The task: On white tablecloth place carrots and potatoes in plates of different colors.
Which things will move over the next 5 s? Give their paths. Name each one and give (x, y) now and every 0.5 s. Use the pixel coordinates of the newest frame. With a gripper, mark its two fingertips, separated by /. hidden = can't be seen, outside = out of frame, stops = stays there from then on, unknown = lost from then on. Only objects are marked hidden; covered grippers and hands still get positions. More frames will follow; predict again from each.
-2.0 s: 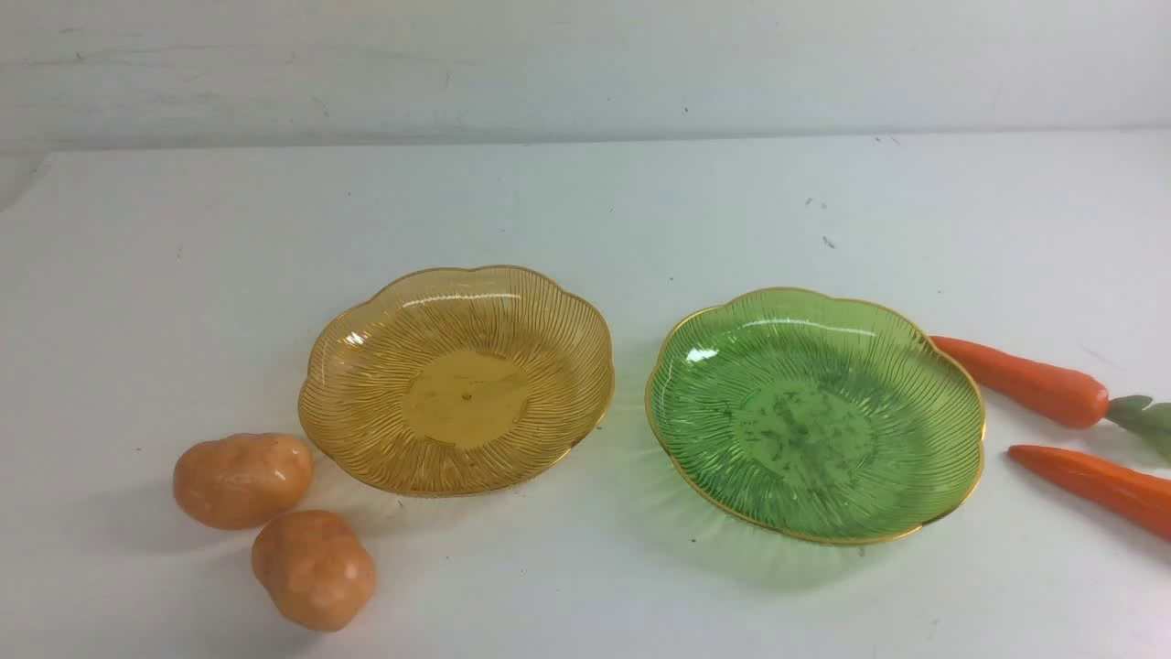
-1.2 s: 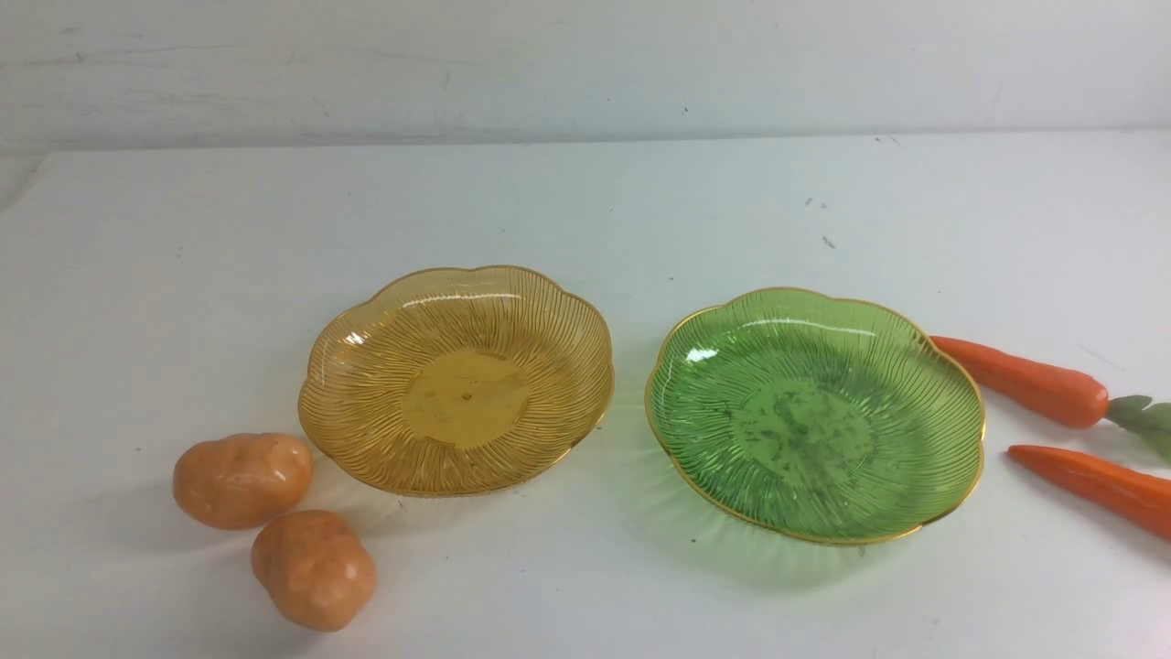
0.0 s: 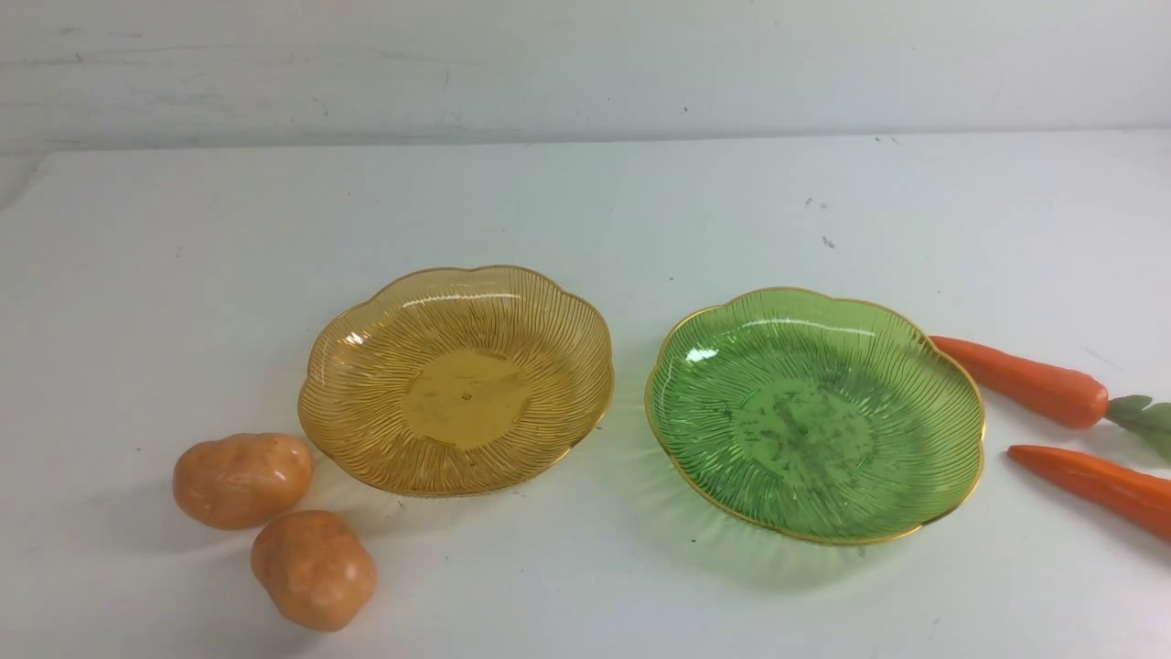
orange carrot with green leaves: (1120, 491) (1120, 491) (1120, 491) (1120, 491) (1120, 491) (1120, 491) (1116, 483) (1045, 288) (837, 420) (823, 411) (818, 418)
orange carrot with green leaves: (1056, 390) (1056, 390) (1056, 390) (1056, 390) (1056, 390) (1056, 390) (1056, 390) (1056, 390) (1056, 390) (1056, 390) (1064, 368)
robot's left gripper: outside (185, 644)/(185, 644) outside (380, 512)/(380, 512) (375, 511)/(376, 511) (376, 519)/(376, 519) stops
robot's right gripper: outside outside outside outside (1110, 509)/outside (1135, 547)/outside (1137, 530)/outside (1009, 300)/(1059, 286) (826, 404)/(870, 376) (929, 299)/(960, 282) (1030, 360)/(1081, 346)

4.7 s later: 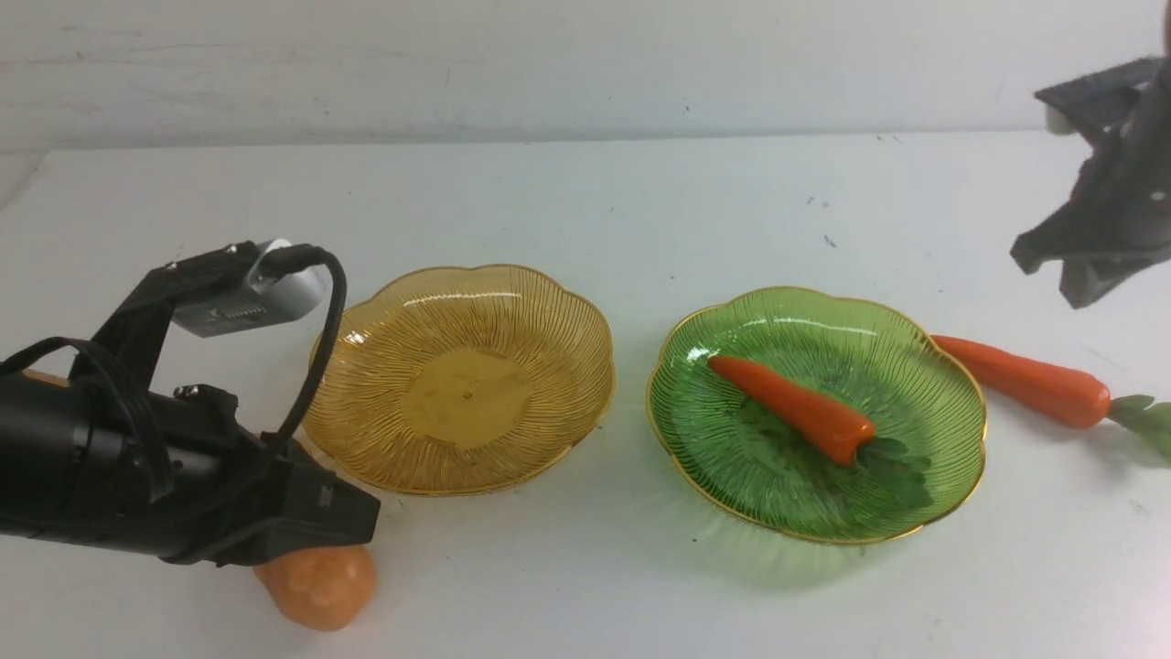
orange carrot with green leaves: (818, 419) (819, 418) (820, 416) (815, 426) (809, 438) stops
orange carrot with green leaves: (1056, 390) (1068, 357) (1081, 323) (997, 348) (889, 387) (845, 403) stops
brown potato: (241, 480) (241, 480) (241, 480) (241, 480) (241, 480) (241, 480) (241, 480) (243, 478) (249, 467) (255, 456) (221, 417)
robot's left gripper: (375, 523)/(376, 523) (375, 522)/(375, 522) (374, 521)/(375, 521) (335, 452)/(348, 453) (162, 394)/(215, 400) (161, 491)/(183, 493) (199, 422)/(245, 483) (226, 435)/(260, 495) (237, 452)/(264, 494) (185, 506)/(211, 539) (312, 257)/(351, 273)
robot's right gripper: (1056, 298)/(1059, 297) (1005, 401)/(1077, 382) (1042, 272)/(1086, 267) (807, 364)/(854, 354) (887, 251)/(924, 244) (1064, 451)/(1064, 451) (1044, 446)/(1044, 446) (1041, 439)/(1041, 439) (1041, 439)/(1041, 439) (1041, 440)/(1041, 440) (1031, 439)/(1031, 439)

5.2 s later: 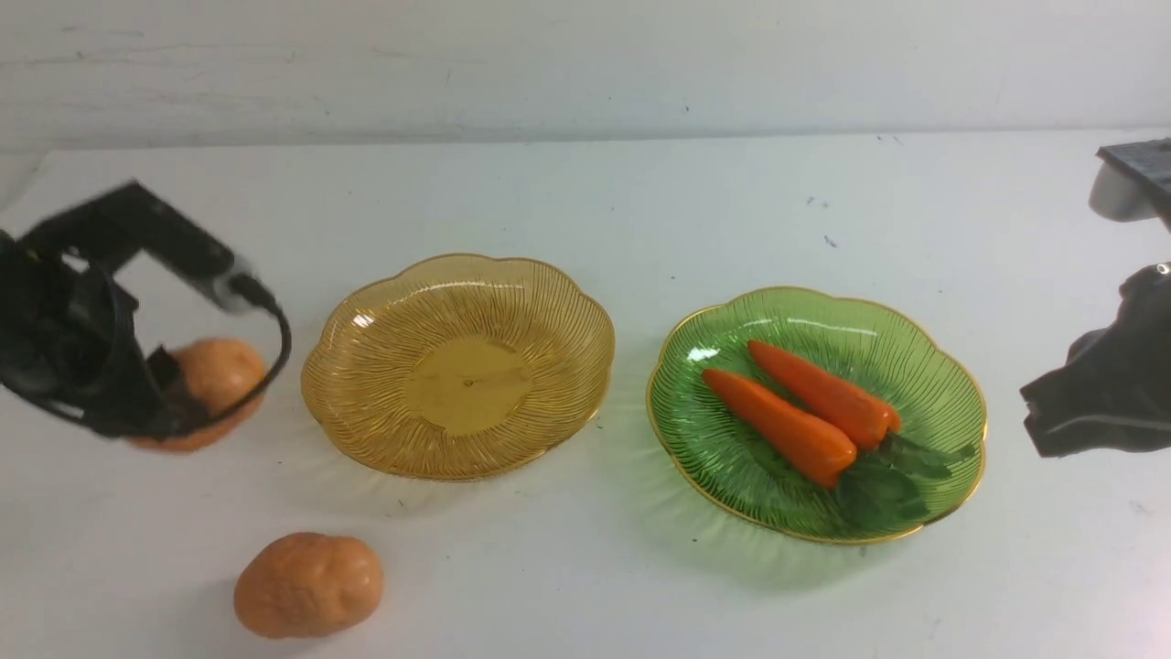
brown potato: (196, 394) (441, 275) (471, 352) (467, 374) (469, 379) (474, 383) (468, 379) (470, 378) (471, 378) (470, 373) (488, 364)
brown potato: (307, 586) (307, 586) (307, 586) (307, 586) (307, 586) (309, 586) (313, 586) (345, 492) (376, 398) (390, 348) (405, 393)
robot's left gripper: (411, 273)/(447, 291) (427, 293)/(484, 321) (352, 329)/(367, 338) (243, 578)/(266, 585) (319, 524)/(357, 591) (316, 558)/(338, 628) (289, 587)/(314, 627) (333, 283)/(375, 314) (390, 318)/(445, 341) (383, 259)/(438, 277) (369, 212)/(369, 212)
robot's right gripper: (1029, 436)/(1029, 436) (1028, 436)/(1028, 436) (1027, 436)/(1027, 436) (1020, 434)/(1020, 434) (1015, 429)/(1015, 429) (1014, 428)/(1014, 428) (1014, 428)/(1014, 428) (1014, 428)/(1014, 428) (1014, 428)/(1014, 428) (1028, 435)/(1028, 435) outside

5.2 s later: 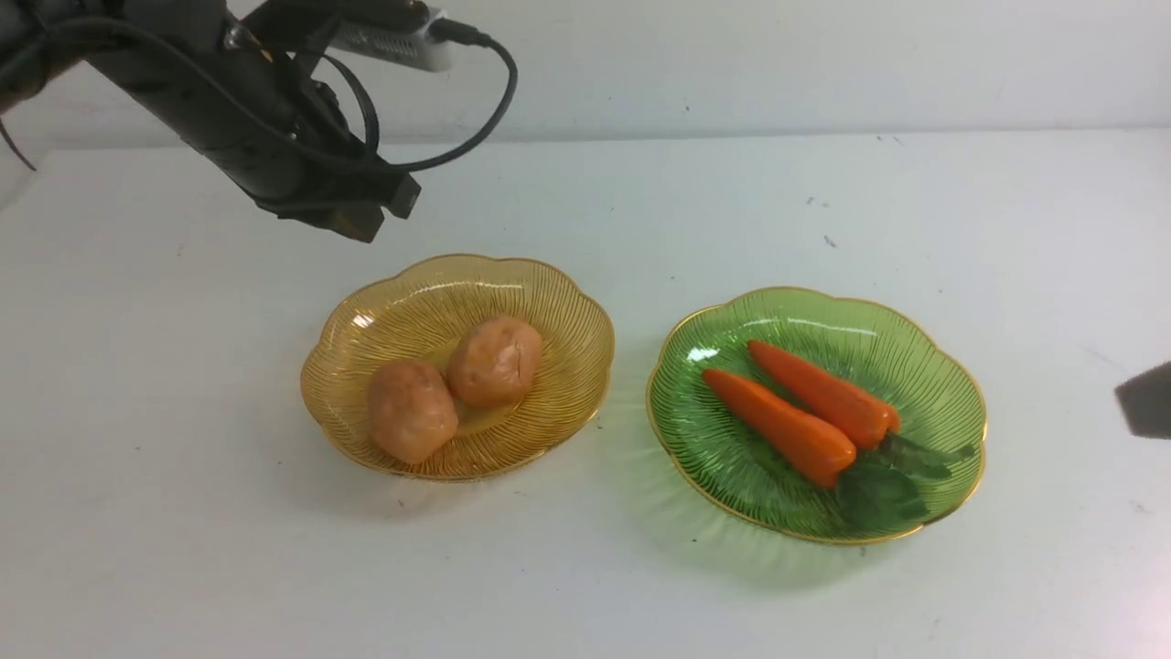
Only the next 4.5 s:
robot's left gripper: (369, 213)/(369, 213) (367, 219)/(367, 219) (366, 222)/(366, 222) (348, 258)/(348, 258) (264, 236)/(264, 236) (150, 434)/(150, 434) outside (20, 510)/(20, 510) outside outside

